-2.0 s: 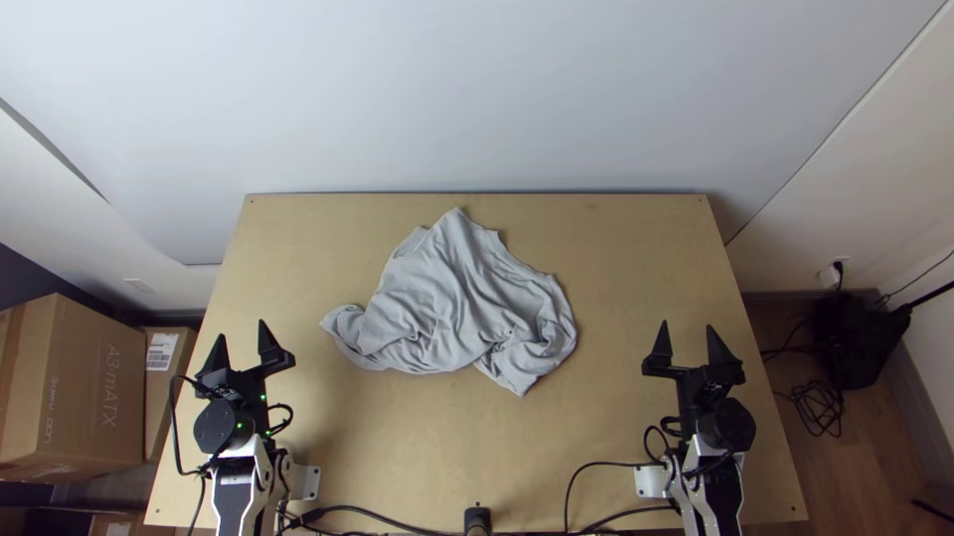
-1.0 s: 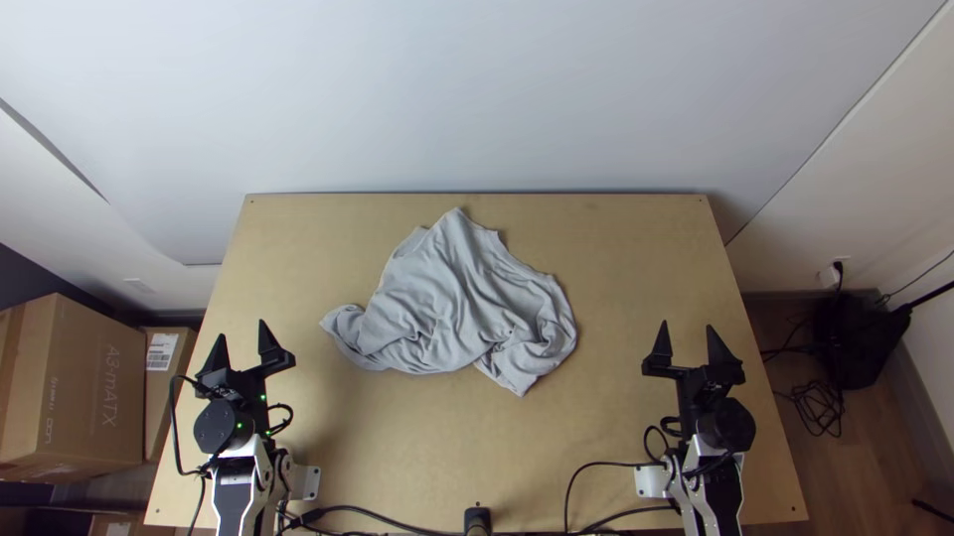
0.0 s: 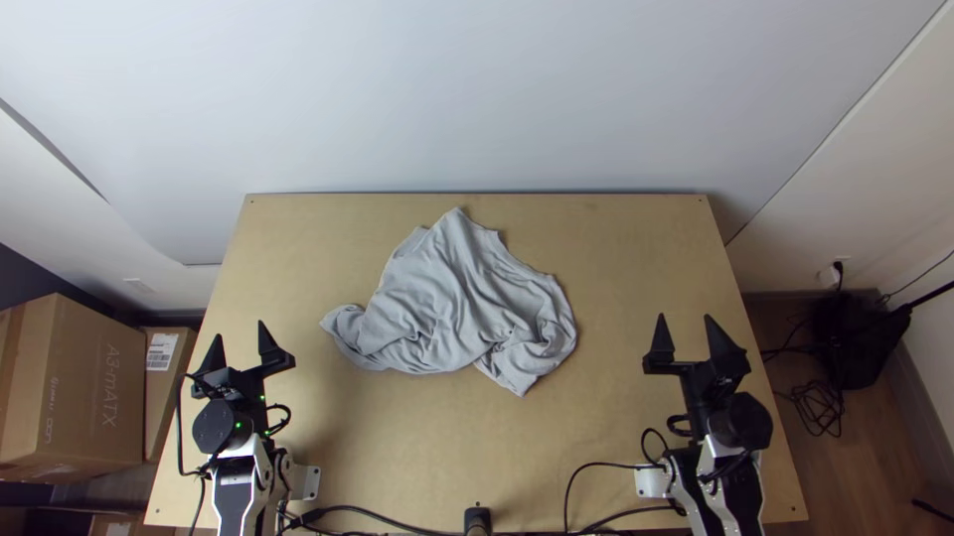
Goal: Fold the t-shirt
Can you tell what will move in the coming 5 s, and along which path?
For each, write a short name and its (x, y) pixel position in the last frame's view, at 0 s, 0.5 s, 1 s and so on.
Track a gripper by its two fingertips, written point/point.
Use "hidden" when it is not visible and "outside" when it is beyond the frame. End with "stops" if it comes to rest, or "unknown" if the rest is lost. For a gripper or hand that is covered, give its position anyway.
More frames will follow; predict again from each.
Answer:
robot's left gripper: (223, 332)/(270, 319) (200, 303)/(253, 292) (219, 279)/(272, 273) (275, 302)/(319, 299) (295, 330)/(330, 311) (301, 346)/(333, 321) (310, 339)/(341, 316) (317, 335)/(348, 313) (304, 324)/(337, 303) (291, 312)/(326, 292) (289, 312)/(325, 293)
robot's right gripper: (659, 311)/(708, 313) (650, 248)/(702, 247) (587, 176)/(636, 169) (542, 153)/(585, 153) (530, 154)/(569, 164) (532, 163)/(570, 176) (532, 165)/(571, 178) (532, 165)/(571, 178) (517, 175)/(552, 187) (470, 195)/(502, 197) (449, 205)/(480, 202)

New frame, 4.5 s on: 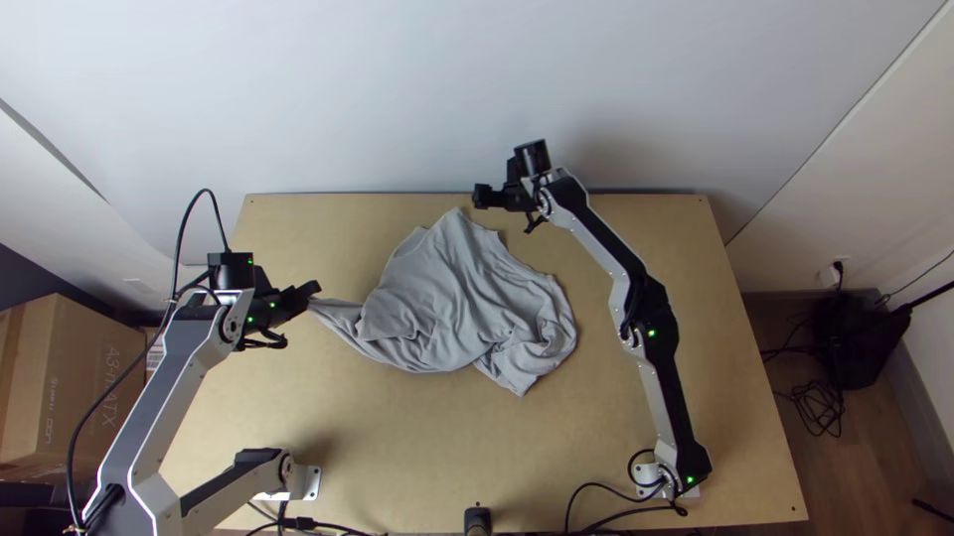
grey t-shirt: (455, 305) (455, 305) (455, 305) (455, 305) (452, 304) (454, 249) (467, 233) (485, 306) (504, 398) (496, 384) (474, 371)
robot's left gripper: (291, 312)/(326, 292) (289, 312)/(325, 293) (288, 312)/(324, 293) (287, 314)/(323, 295) (253, 301)/(290, 281) (198, 211)/(244, 196) (116, 155)/(180, 144) outside (226, 296)/(274, 289) (288, 292)/(323, 281) (294, 267)/(325, 253)
robot's right gripper: (470, 195)/(502, 197) (449, 205)/(480, 202) (444, 216)/(475, 207) (444, 228)/(475, 221) (463, 211)/(499, 203) (566, 162)/(610, 163) (717, 168)/(770, 162) (904, 314)/outside (700, 250)/(747, 248) (603, 258)/(638, 266) (572, 242)/(605, 252)

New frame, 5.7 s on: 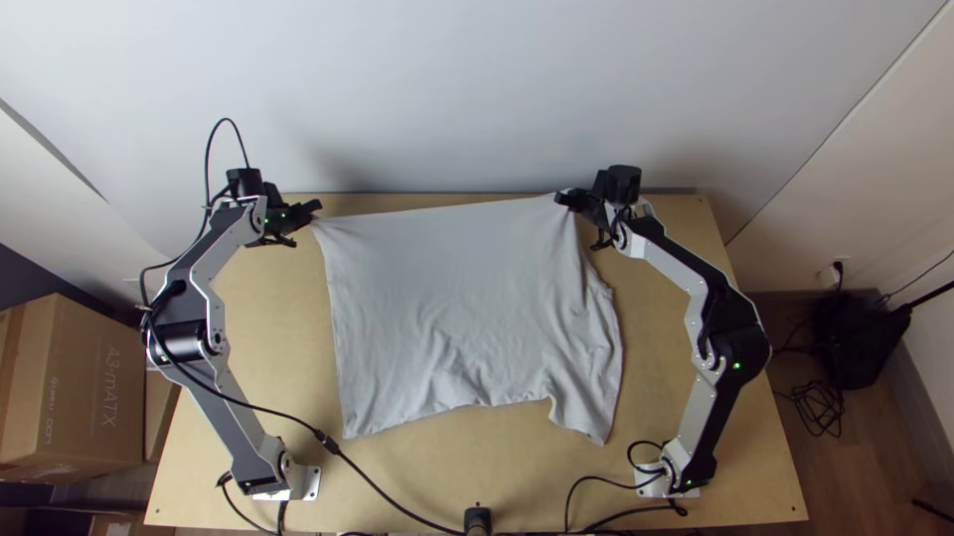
grey t-shirt: (465, 311) (465, 313) (465, 313) (465, 313) (465, 313) (465, 313) (466, 313) (466, 313) (467, 313) (469, 309) (470, 284)
robot's left gripper: (296, 222)/(325, 207) (286, 209)/(316, 192) (280, 219)/(312, 200) (287, 278)/(321, 265) (291, 295)/(325, 283) (290, 295)/(325, 284) (284, 364)/(327, 366) (310, 413)/(350, 429) (328, 421)/(366, 440) (332, 418)/(368, 439) (310, 341)/(351, 347)
robot's right gripper: (556, 184)/(588, 192) (588, 160)/(620, 175) (642, 222)/(676, 246) (634, 322)/(671, 341) (607, 368)/(645, 381) (596, 377)/(634, 387) (591, 370)/(630, 379) (595, 361)/(633, 371) (596, 354)/(634, 366) (606, 339)/(644, 354) (619, 300)/(659, 311)

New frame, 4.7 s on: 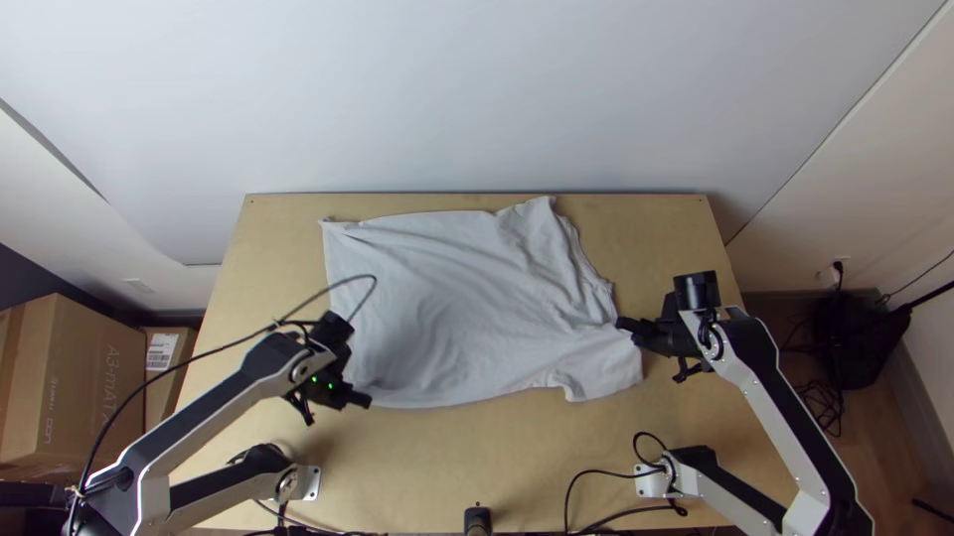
grey t-shirt: (471, 307) (470, 268) (462, 211) (461, 167) (481, 237) (487, 372) (480, 416) (475, 391) (471, 348) (470, 325) (470, 317)
robot's left gripper: (325, 397)/(364, 410) (321, 308)/(321, 308) (251, 197)/(251, 197) (159, 111)/(159, 111) outside (121, 229)/(121, 229) (323, 315)/(323, 315) (338, 272)/(338, 272) (335, 220)/(335, 220) (334, 194)/(334, 194) (332, 218)/(332, 218)
robot's right gripper: (614, 328)/(653, 342) (625, 268)/(666, 277) (651, 148)/(700, 155) (703, 42)/(763, 48) outside (863, 167)/(903, 153) (588, 276)/(623, 274) (569, 233)/(602, 239) (565, 189)/(596, 196) (563, 164)/(594, 173) (565, 187)/(596, 197)

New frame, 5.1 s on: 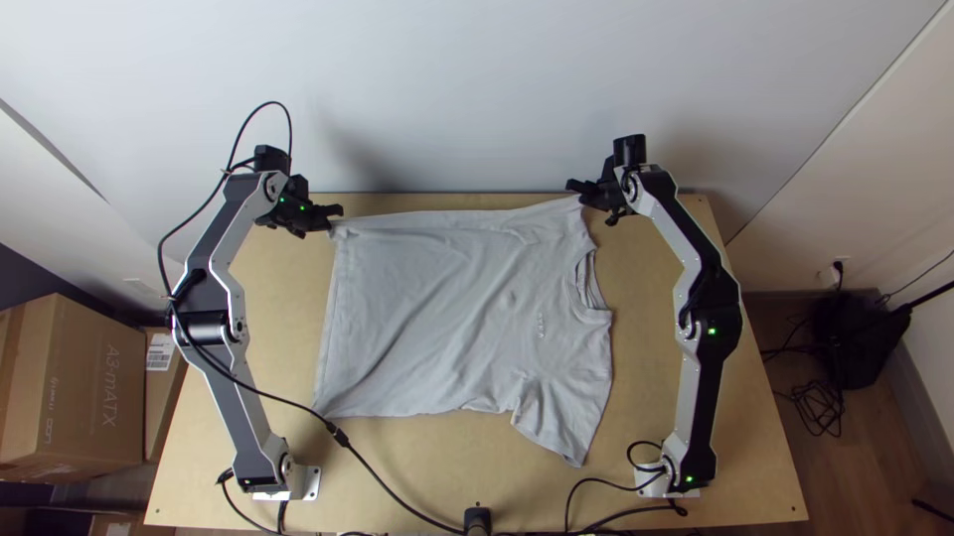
robot's left gripper: (315, 227)/(348, 221) (325, 241)/(325, 241) (327, 271)/(327, 271) (311, 284)/(344, 280) (279, 273)/(315, 270) (263, 293)/(301, 289) (257, 289)/(297, 286) (257, 290)/(298, 287) (262, 295)/(302, 295) (288, 375)/(320, 399) (299, 404)/(326, 431)
robot's right gripper: (566, 190)/(598, 201) (575, 212)/(609, 222) (572, 252)/(606, 261) (575, 281)/(608, 288) (609, 269)/(645, 280) (618, 333)/(656, 348) (586, 405)/(626, 419) (576, 423)/(618, 432) (567, 427)/(609, 430) (563, 421)/(604, 422) (562, 416)/(603, 418)

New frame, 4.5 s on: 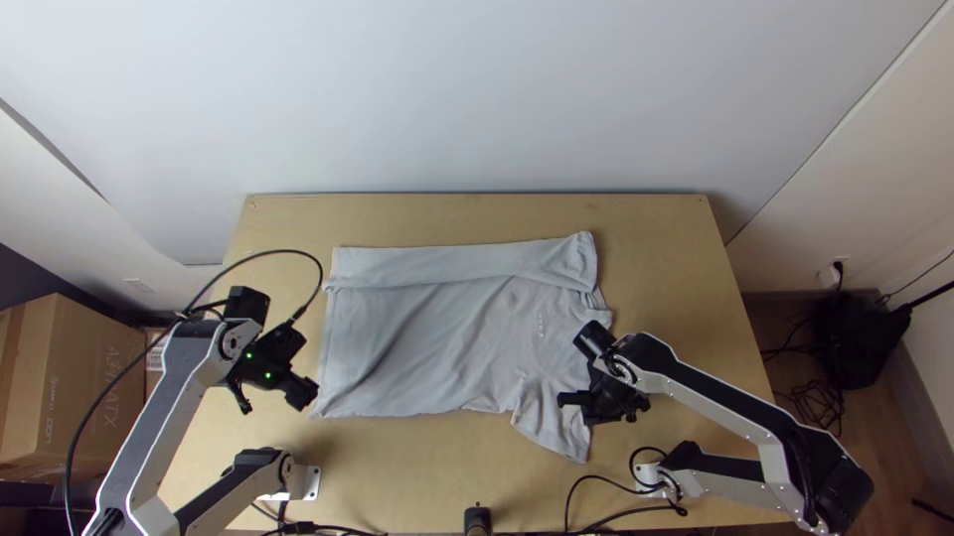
grey t-shirt: (470, 332) (470, 331) (470, 331) (469, 325) (467, 310) (465, 298) (465, 290) (465, 284) stops
robot's left gripper: (288, 375)/(320, 399) (299, 404)/(326, 431) (305, 400)/(331, 426) (291, 391)/(318, 414) (289, 353)/(319, 376) (309, 316)/(309, 316) (315, 275)/(315, 275) (325, 250)/(325, 250) (315, 249)/(347, 253) (301, 256)/(330, 253) (311, 285)/(335, 278)
robot's right gripper: (563, 421)/(604, 422) (562, 416)/(603, 418) (565, 405)/(606, 410) (602, 369)/(642, 380) (595, 345)/(635, 353) (585, 303)/(624, 311) (579, 268)/(617, 278) (570, 242)/(605, 252) (574, 228)/(607, 239) (595, 209)/(624, 231) (611, 190)/(628, 222)

